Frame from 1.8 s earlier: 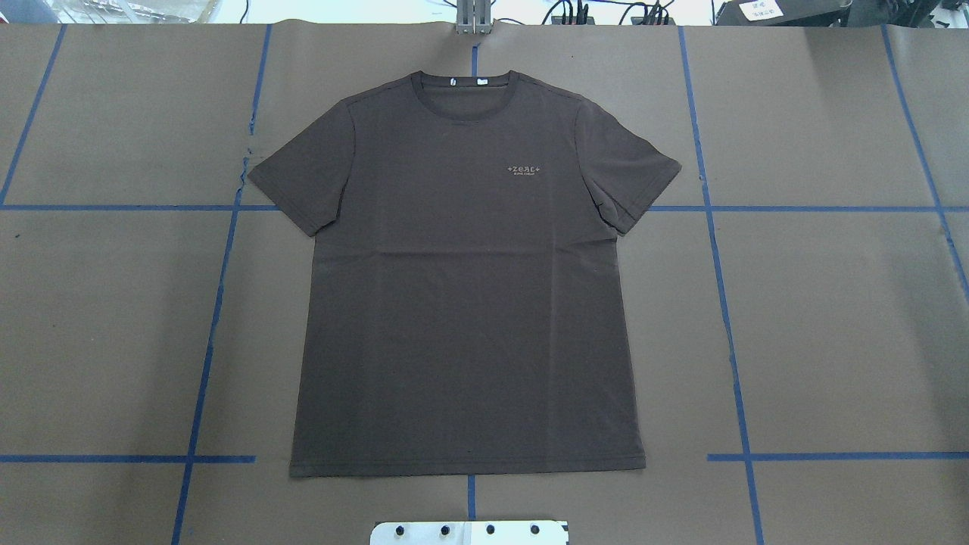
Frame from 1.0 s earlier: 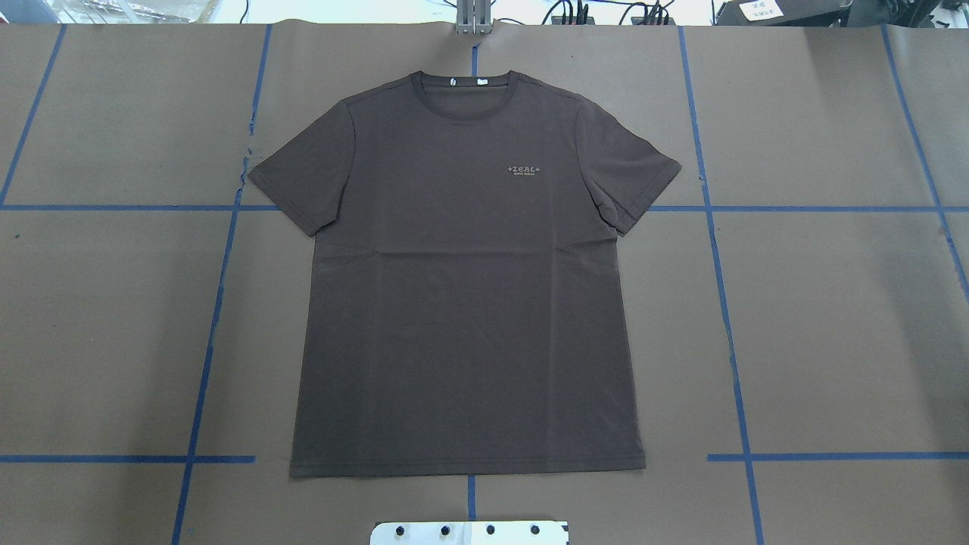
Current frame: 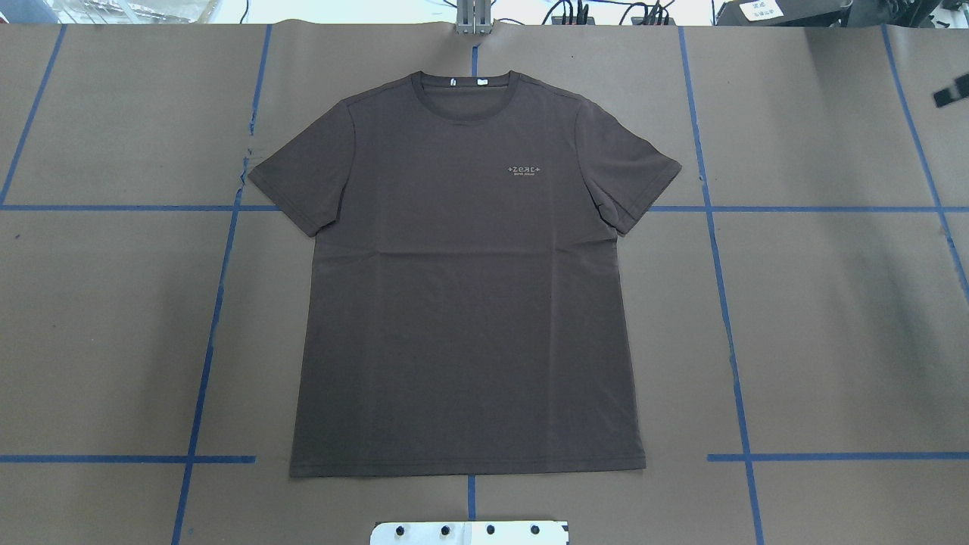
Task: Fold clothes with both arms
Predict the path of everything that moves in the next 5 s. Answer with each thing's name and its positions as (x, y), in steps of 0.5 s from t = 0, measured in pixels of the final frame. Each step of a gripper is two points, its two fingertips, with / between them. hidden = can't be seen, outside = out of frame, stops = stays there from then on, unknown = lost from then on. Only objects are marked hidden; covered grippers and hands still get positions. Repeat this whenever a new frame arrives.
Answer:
robot's right gripper: (935, 100)/outside (759, 84)/(809, 85) (675, 130)/(714, 133) (659, 144)/(694, 145) (655, 155)/(685, 155) (654, 160)/(684, 160) (655, 163)/(684, 163) (662, 163)/(673, 163) (649, 150)/(650, 151) (582, 147)/(583, 147) (542, 156)/(543, 156)

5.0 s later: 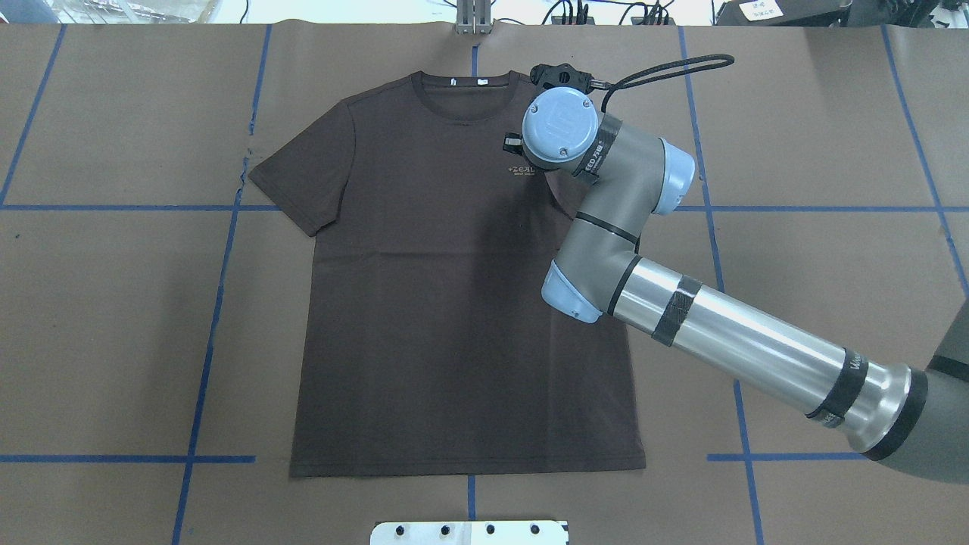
robot's left gripper: outside outside outside (93, 124)/(135, 136) (227, 166)/(253, 165) (252, 175)/(278, 174) (250, 176)/(276, 176) (247, 174)/(272, 174) (247, 174)/(270, 175) (262, 172)/(266, 172) (289, 155)/(290, 155)
robot's right gripper: (541, 156)/(543, 156) (532, 142)/(563, 145) (620, 86)/(675, 85) (789, 65)/(843, 59) (871, 79)/(922, 72) (875, 81)/(926, 74) stops

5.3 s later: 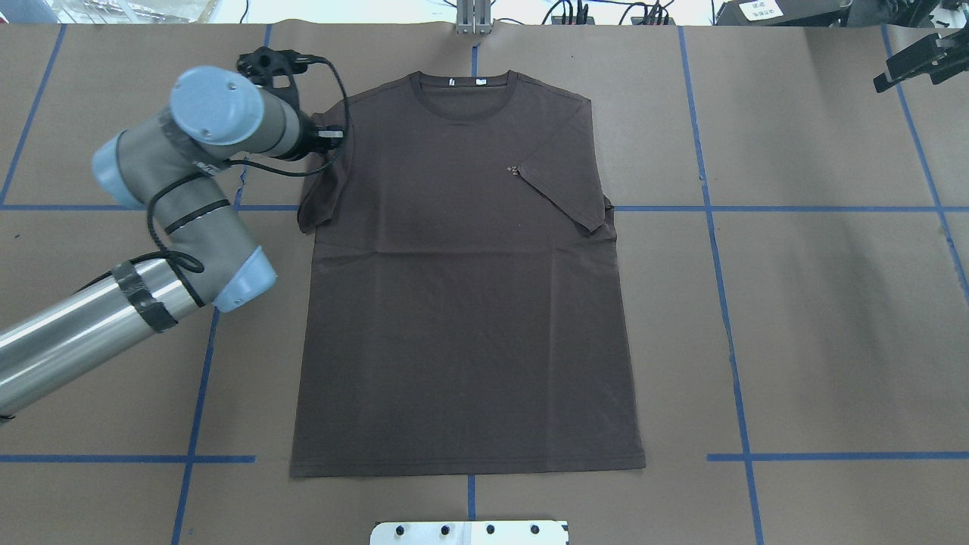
robot's left gripper: (325, 149)/(326, 148) (369, 156)/(371, 156) (358, 154)/(387, 155) (331, 168)/(384, 173) (317, 243)/(371, 247) (297, 358)/(353, 356) (286, 434)/(334, 428) (285, 454)/(329, 448) (285, 461)/(327, 456) stops
robot's right gripper: (879, 85)/(930, 78) (879, 86)/(930, 78) (875, 83)/(927, 76) (801, 121)/(857, 122) (716, 233)/(776, 241) (655, 345)/(714, 358) (642, 393)/(700, 405) stops

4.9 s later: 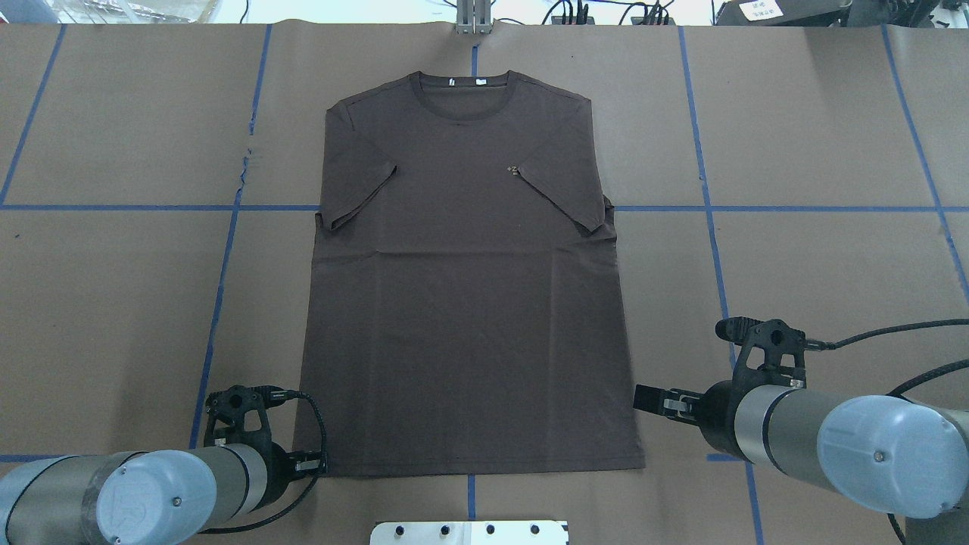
robot's left gripper: (287, 463)/(324, 458) (307, 462)/(309, 462) (310, 461)/(311, 461) (313, 454)/(315, 454) (312, 445)/(314, 445) (313, 441)/(315, 441) (312, 441)/(314, 440) (312, 440)/(313, 440) (311, 440)/(313, 440) (313, 440)/(315, 440) (304, 449)/(306, 448)
robot's right gripper: (641, 396)/(700, 408) (641, 396)/(701, 408) (639, 407)/(688, 421) (635, 438)/(670, 447) (629, 458)/(664, 466) (626, 462)/(660, 470) (617, 465)/(648, 472) (621, 466)/(652, 472) (625, 466)/(647, 471) (635, 464)/(636, 464) (649, 454)/(650, 454)

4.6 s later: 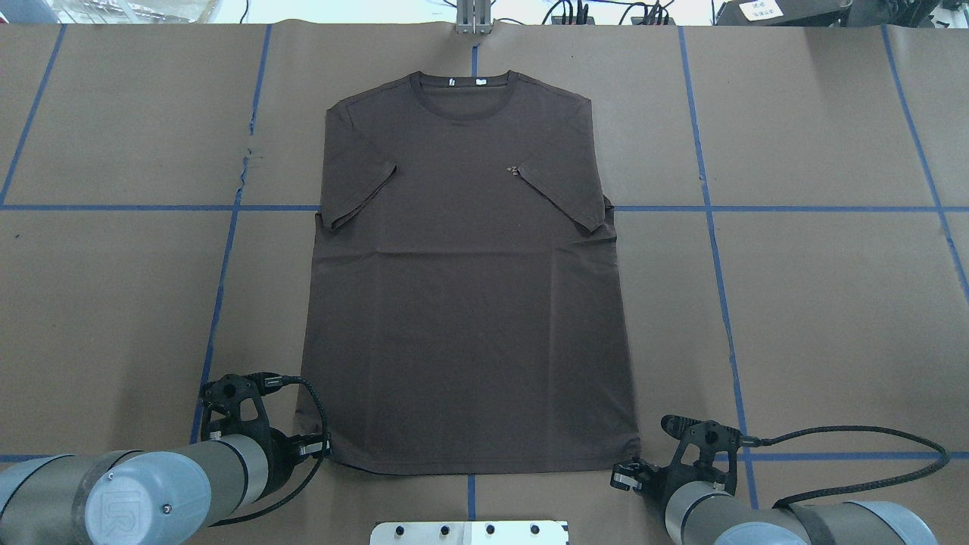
dark grey T-shirt: (466, 283) (467, 301) (468, 319) (470, 289) (470, 248) (467, 240) (464, 238) stops
robot's left gripper: (313, 440)/(315, 440) (296, 461)/(297, 461) (275, 485)/(277, 485) (283, 325)/(285, 325) (283, 210)/(285, 211) (310, 171)/(311, 171) (327, 161)/(328, 162) (321, 160)/(323, 160) (311, 158)/(328, 161) (262, 199)/(316, 210) (272, 296)/(306, 297)
robot's right gripper: (635, 461)/(636, 461) (659, 460)/(661, 460) (692, 458)/(694, 458) (682, 322)/(683, 322) (665, 199)/(666, 200) (622, 157)/(624, 157) (605, 153)/(606, 153) (605, 157)/(606, 157) (590, 160)/(607, 164) (597, 144)/(652, 151) (606, 141)/(662, 148)

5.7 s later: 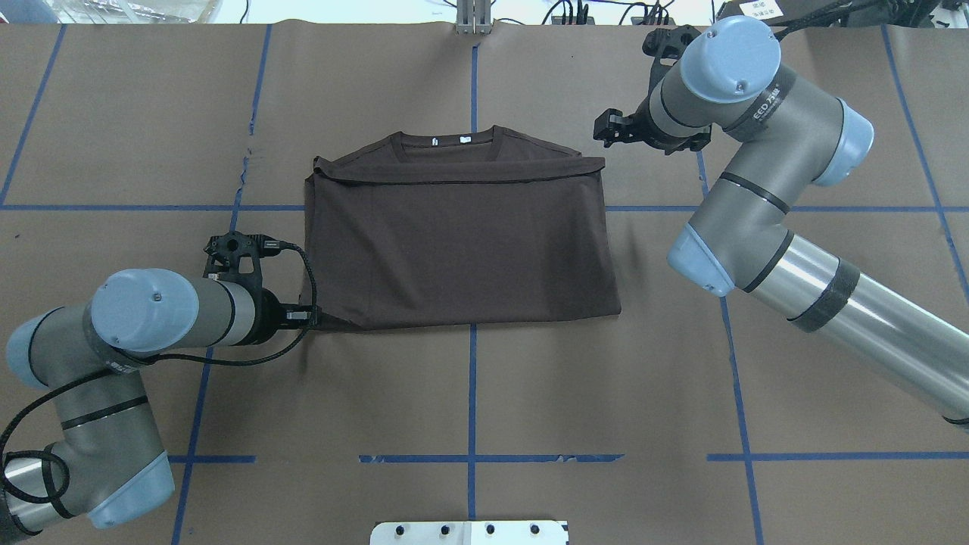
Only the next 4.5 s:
dark grey T-shirt: (459, 233) (459, 233) (459, 233) (459, 233) (456, 232) (443, 225) (422, 202) (405, 182) stops
robot's left gripper: (291, 318)/(317, 318) (297, 318)/(314, 318) (298, 319)/(315, 319) (302, 325)/(318, 325) (309, 323)/(311, 323) (276, 275)/(277, 276) (253, 162)/(254, 162) (274, 91)/(275, 91) (253, 81)/(276, 88) (238, 97)/(286, 112)
robot's right gripper: (608, 142)/(664, 149) (610, 143)/(665, 149) (610, 144)/(665, 150) (611, 144)/(666, 150) (610, 144)/(666, 150) (610, 144)/(665, 151) (608, 145)/(664, 151) (603, 144)/(659, 151) (562, 163)/(616, 175) (517, 190)/(551, 200)

